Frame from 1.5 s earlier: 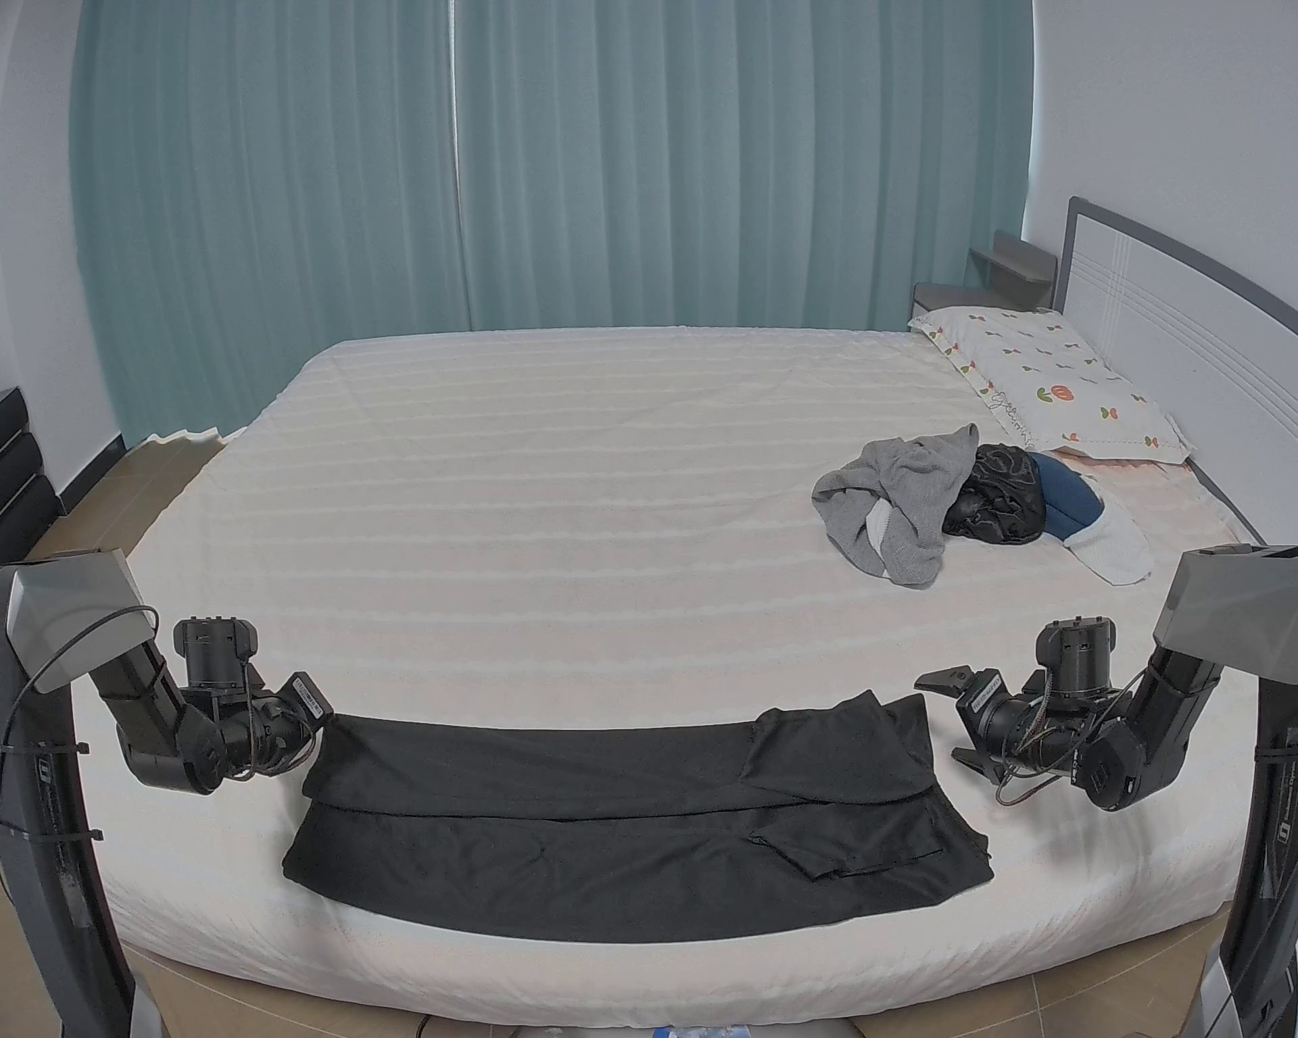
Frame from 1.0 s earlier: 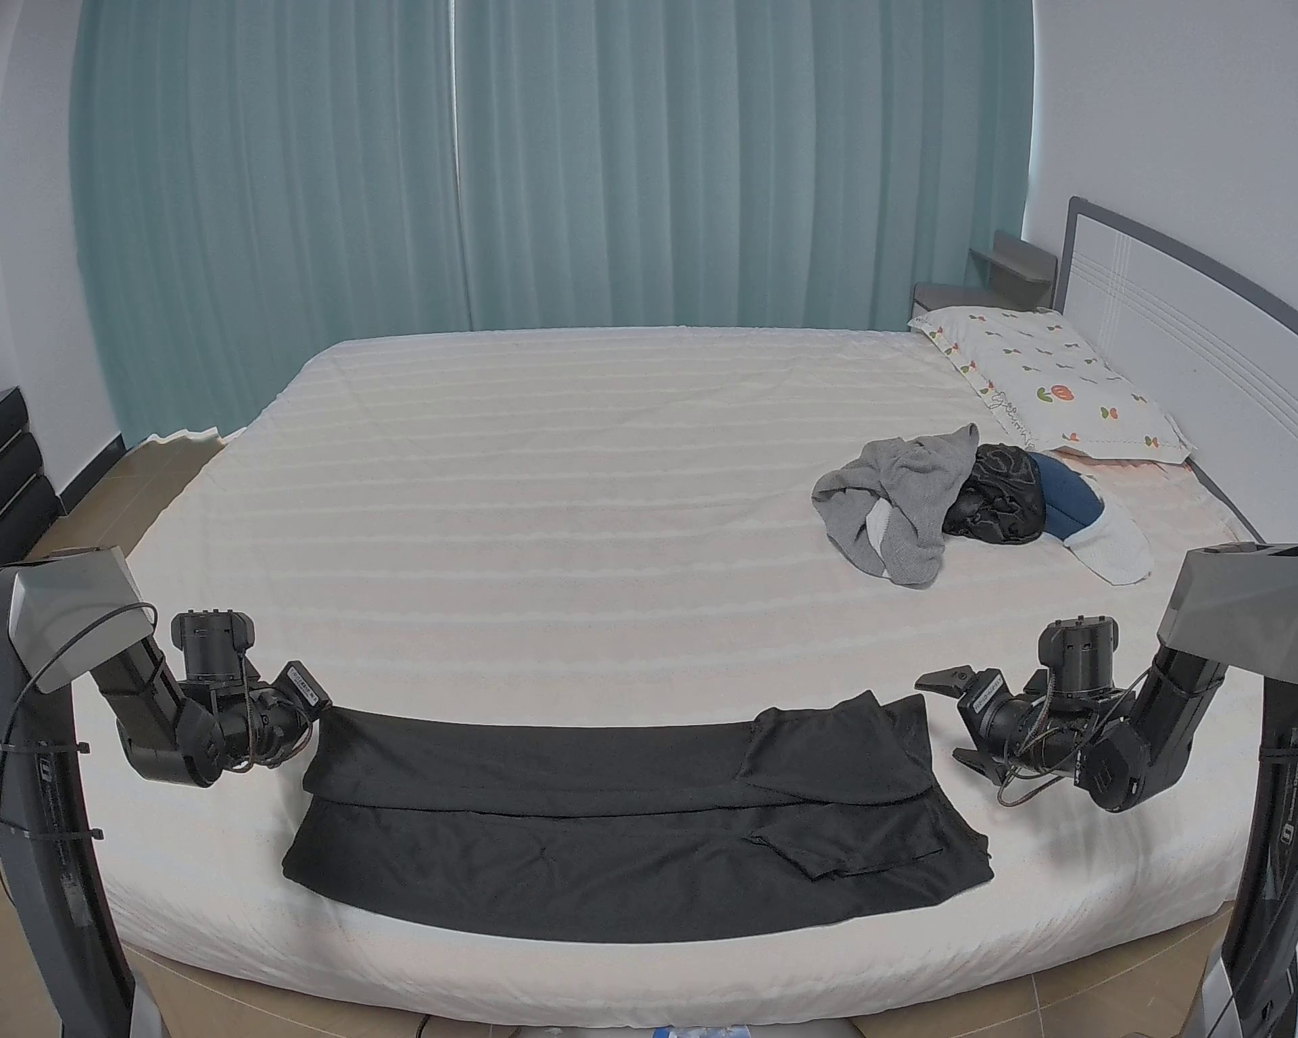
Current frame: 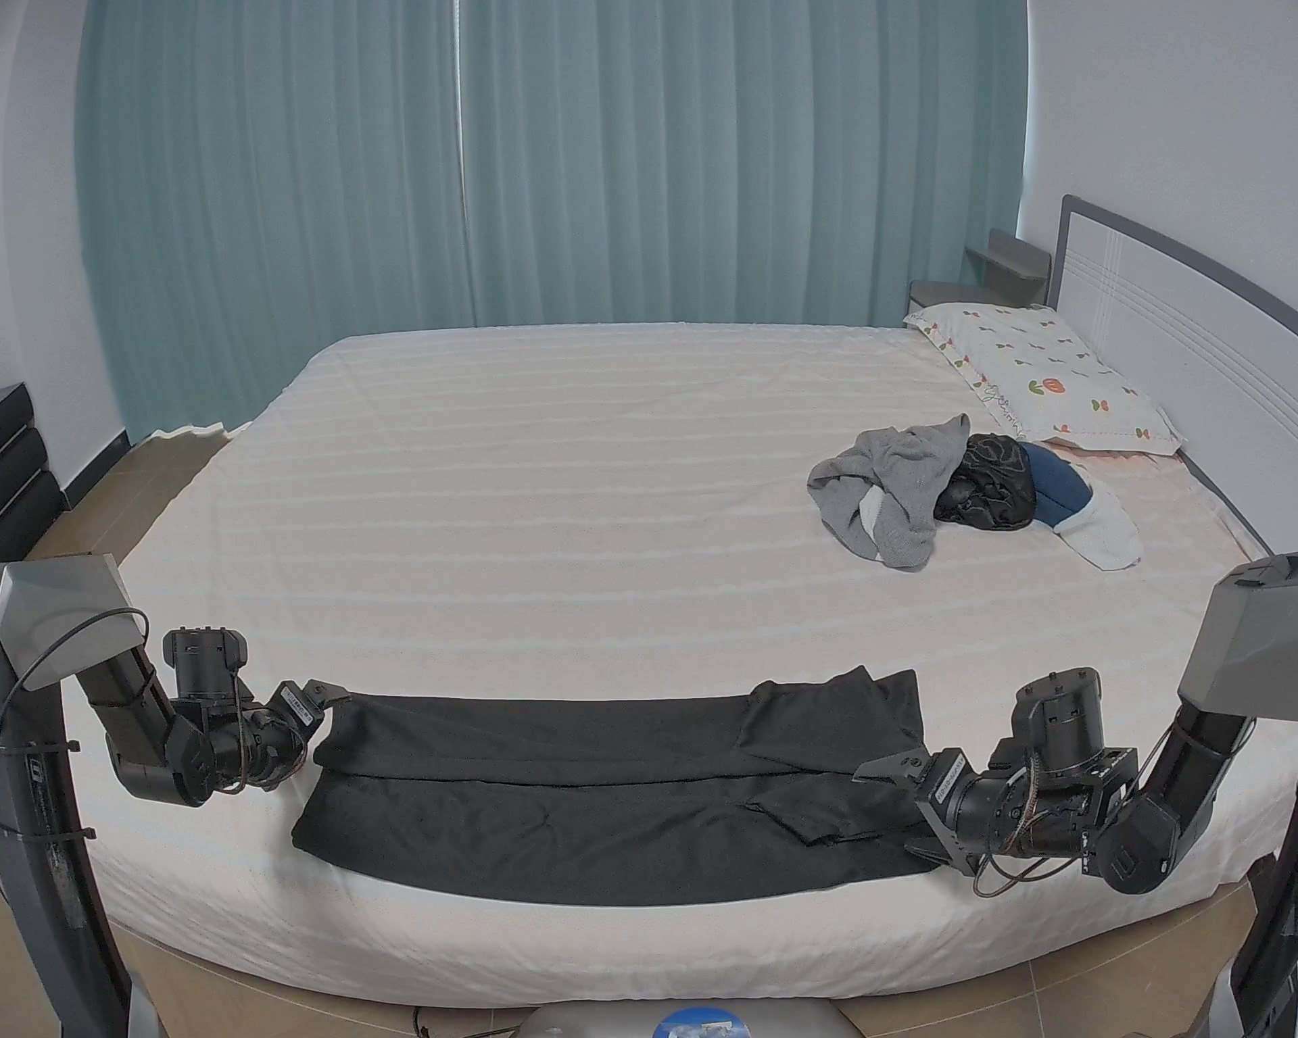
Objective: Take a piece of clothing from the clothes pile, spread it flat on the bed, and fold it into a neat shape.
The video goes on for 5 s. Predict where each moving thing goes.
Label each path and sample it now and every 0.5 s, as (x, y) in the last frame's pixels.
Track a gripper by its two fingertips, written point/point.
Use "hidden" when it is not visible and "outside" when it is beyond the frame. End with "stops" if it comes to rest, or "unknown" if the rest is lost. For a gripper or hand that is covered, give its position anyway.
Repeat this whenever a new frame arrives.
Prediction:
black shirt: (641, 789) (641, 789) (641, 789) (641, 789) (641, 789) (642, 799) (644, 817) (645, 821) (645, 821) (645, 821) (644, 810)
robot's left gripper: (302, 756)/(346, 697) (302, 756)/(346, 696) (302, 756)/(346, 696) (303, 756)/(346, 696) (299, 754)/(341, 693) (297, 737)/(339, 677) (312, 769)/(371, 729) (320, 803)/(389, 782) (351, 800)/(364, 796) (352, 794)/(358, 792) (353, 788)/(358, 787)
robot's right gripper: (860, 765)/(907, 834) (843, 776)/(892, 845) (852, 791)/(876, 825) (865, 810)/(868, 814) (862, 753)/(905, 824) (908, 699)/(942, 776) stops

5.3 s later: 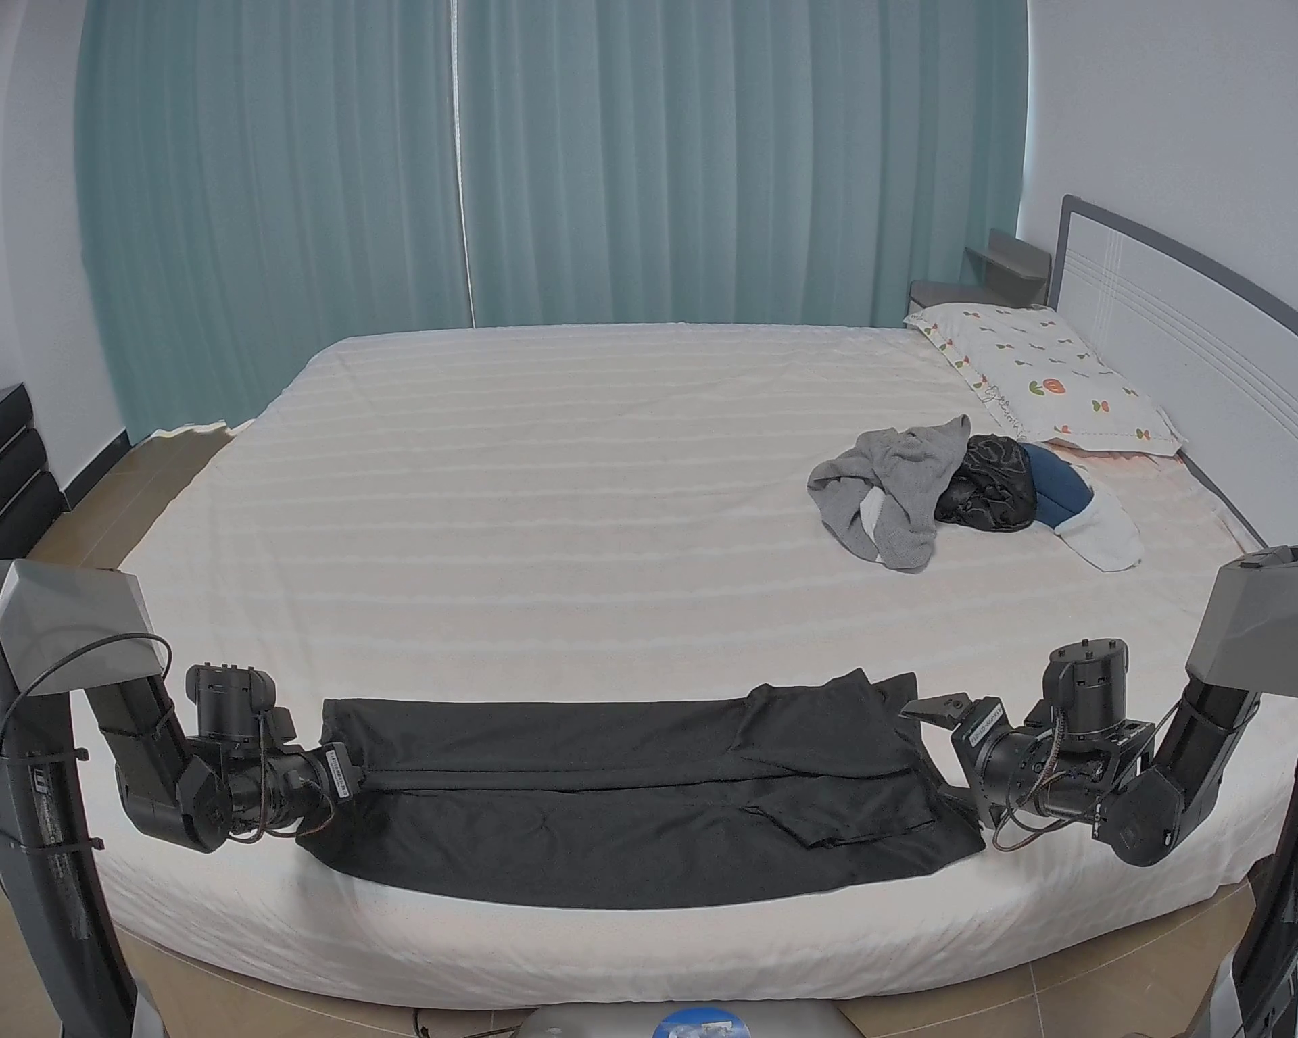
black shirt: (643, 793) (641, 791) (638, 791) (635, 792) (633, 793) (631, 782) (631, 766) (604, 768) (566, 768) (522, 769) (506, 771)
robot's left gripper: (354, 777)/(360, 775) (356, 773)/(361, 771) (356, 772)/(361, 770) (348, 744)/(354, 741) (351, 734)/(356, 731) (350, 732)/(356, 729) (367, 713)/(372, 710) (395, 704)/(400, 701) (449, 706)/(456, 703) (527, 684)/(533, 681) (560, 689)/(610, 667)

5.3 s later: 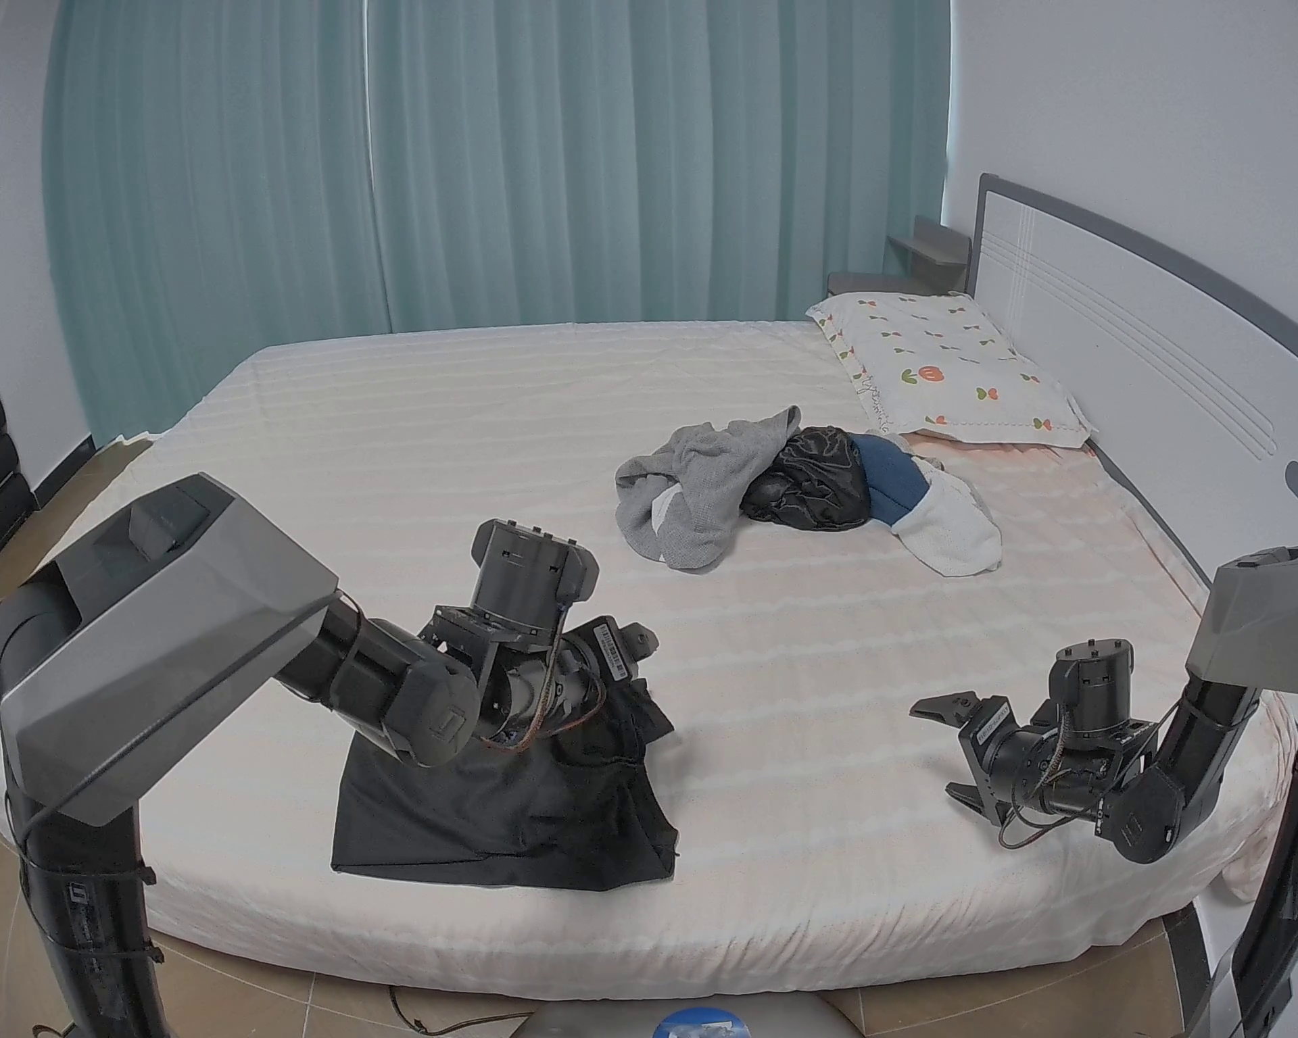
black shirt: (507, 772) (507, 778) (534, 780) (608, 783) (680, 789) (704, 794) stops
robot's left gripper: (548, 680)/(641, 638) (525, 699)/(612, 643) (457, 747)/(520, 673) (417, 779)/(467, 702) (431, 793)/(482, 720) stops
robot's right gripper: (919, 701)/(951, 777) (917, 704)/(950, 780) (902, 713)/(940, 784) (818, 740)/(873, 787) (805, 760)/(864, 795) (821, 765)/(885, 796) (859, 795)/(863, 796) (893, 816)/(897, 816) (862, 791)/(925, 805) (826, 680)/(887, 713) (799, 625)/(857, 660)

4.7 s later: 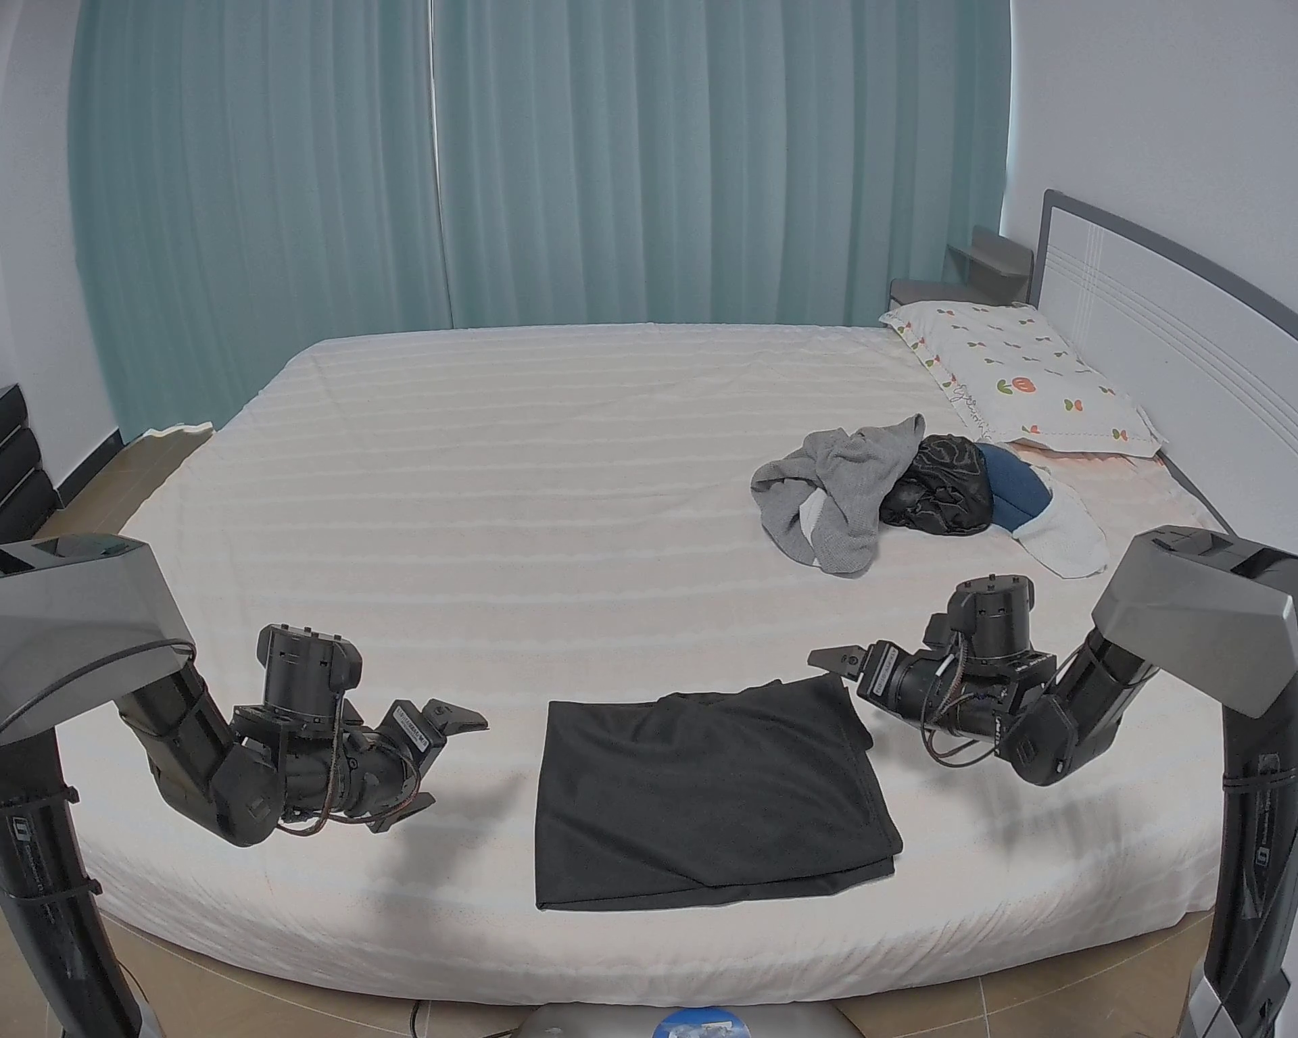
robot's right gripper: (813, 643)/(873, 679) (787, 633)/(843, 664) (830, 653)/(833, 655) (854, 642)/(860, 645) (787, 626)/(848, 659) (788, 651)/(832, 670) (830, 666)/(834, 668) (853, 662)/(856, 664) (832, 647)/(890, 679) (846, 739)/(908, 773) (847, 785)/(904, 821)

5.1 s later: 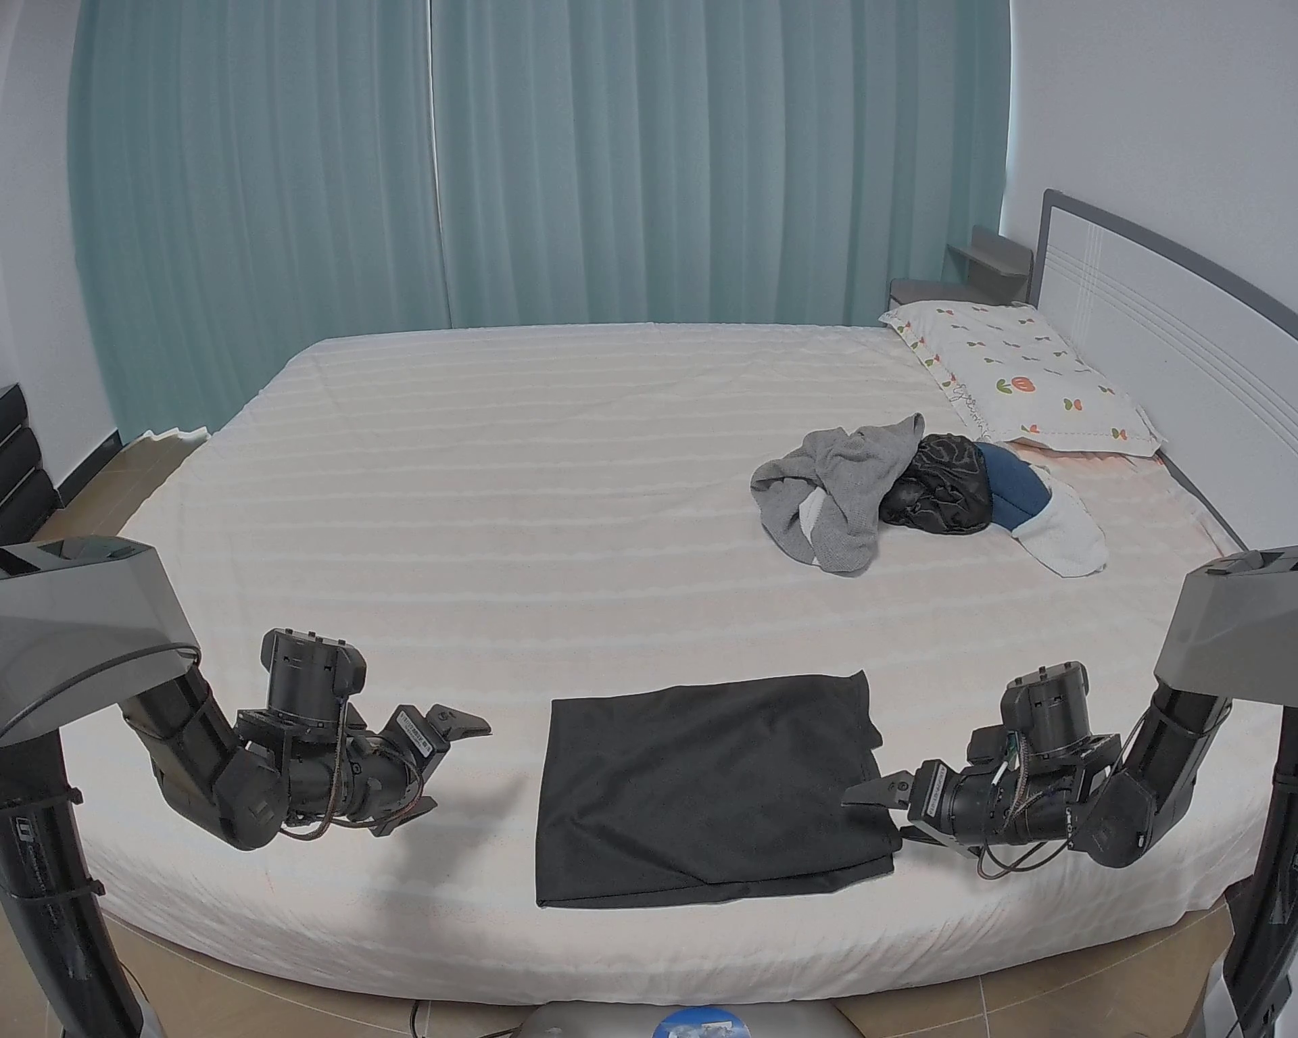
black shirt: (714, 791) (716, 791) (721, 791) (706, 792) (647, 797) stops
robot's left gripper: (434, 801)/(486, 730) (435, 800)/(487, 729) (435, 799)/(487, 727) (447, 795)/(500, 724) (465, 744)/(518, 675) (456, 728)/(518, 672) (498, 707)/(501, 704) (494, 709)/(498, 706) (487, 703)/(490, 699) (472, 713)/(503, 678) (454, 736)/(510, 674)
robot's right gripper: (850, 792)/(899, 823) (891, 819)/(895, 821) (897, 823)/(909, 830) (868, 779)/(926, 815) (842, 718)/(895, 763) (804, 684)/(860, 730) (775, 649)/(832, 694) (771, 663)/(798, 681) (804, 657)/(807, 660) (791, 646)/(823, 670) (801, 696)/(859, 740)

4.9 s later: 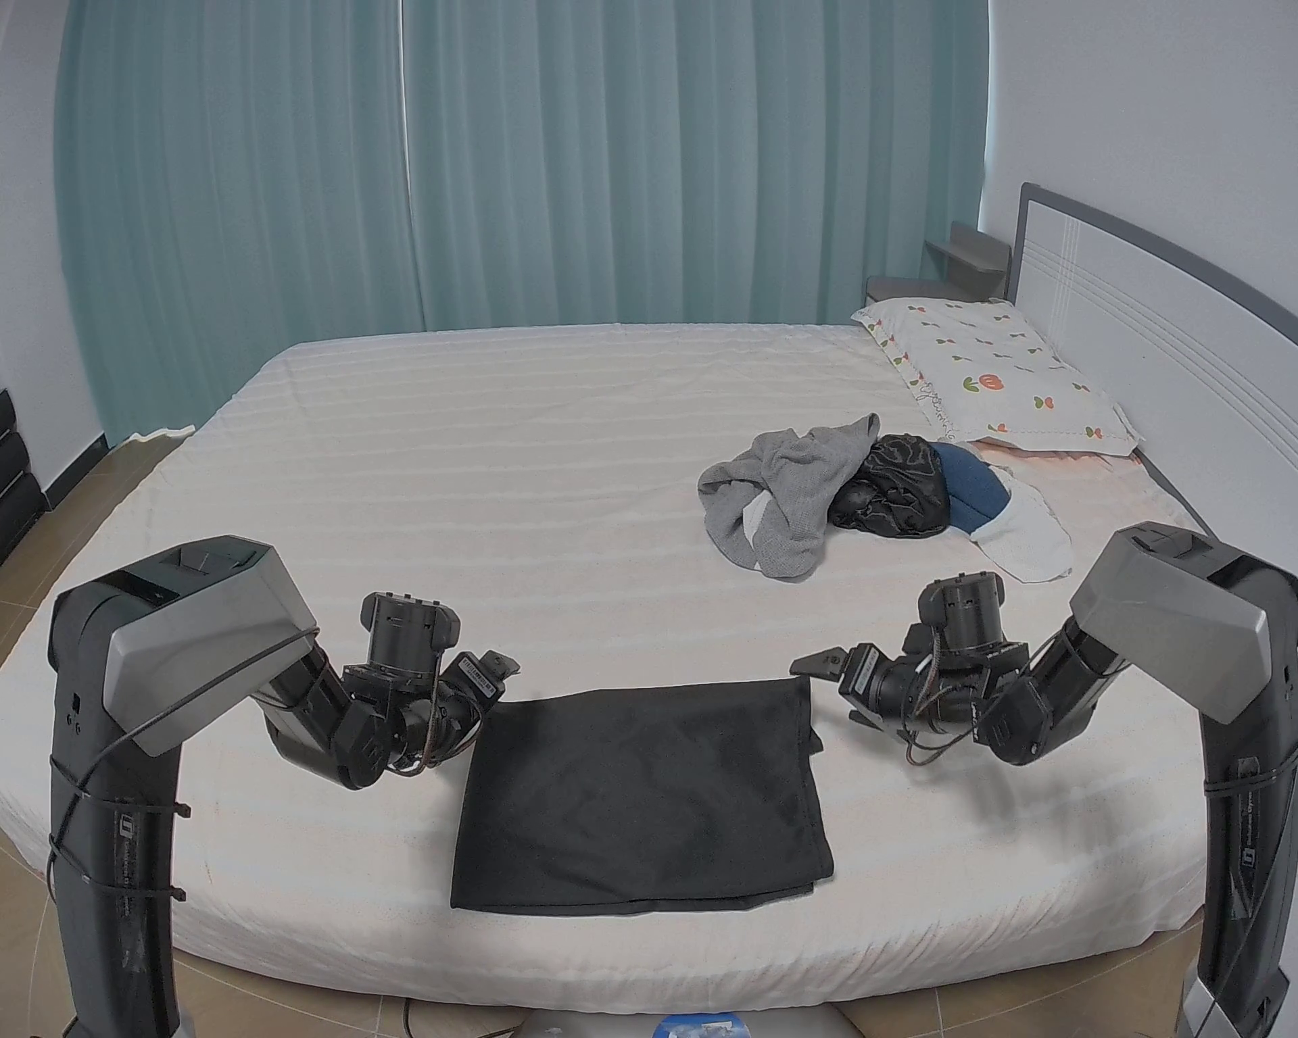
robot's left gripper: (457, 733)/(513, 672) (438, 744)/(494, 679) (430, 734)/(485, 668) (429, 734)/(483, 668) (456, 751)/(516, 696) (454, 786)/(528, 748) (491, 792)/(527, 775) (495, 791)/(500, 788) (493, 779)/(498, 776) stops
robot's right gripper: (798, 669)/(855, 714) (779, 806)/(845, 838) (805, 848)/(815, 851) (797, 848)/(839, 860) (830, 763)/(881, 809) (864, 761)/(901, 815) (865, 771)/(901, 827) stops

